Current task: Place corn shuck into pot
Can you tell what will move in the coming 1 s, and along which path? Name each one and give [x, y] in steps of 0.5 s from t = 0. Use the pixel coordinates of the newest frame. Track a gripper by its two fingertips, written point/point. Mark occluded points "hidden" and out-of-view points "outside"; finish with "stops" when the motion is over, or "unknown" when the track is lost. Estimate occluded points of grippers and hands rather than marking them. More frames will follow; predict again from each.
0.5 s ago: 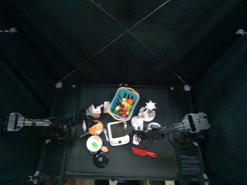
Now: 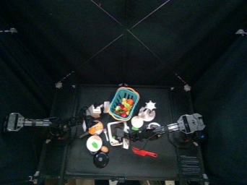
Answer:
green corn shuck: [114, 138] [97, 142] [95, 146]
robot's right gripper: [115, 140]/[115, 138] [98, 144]/[98, 143] [95, 148]/[96, 142]

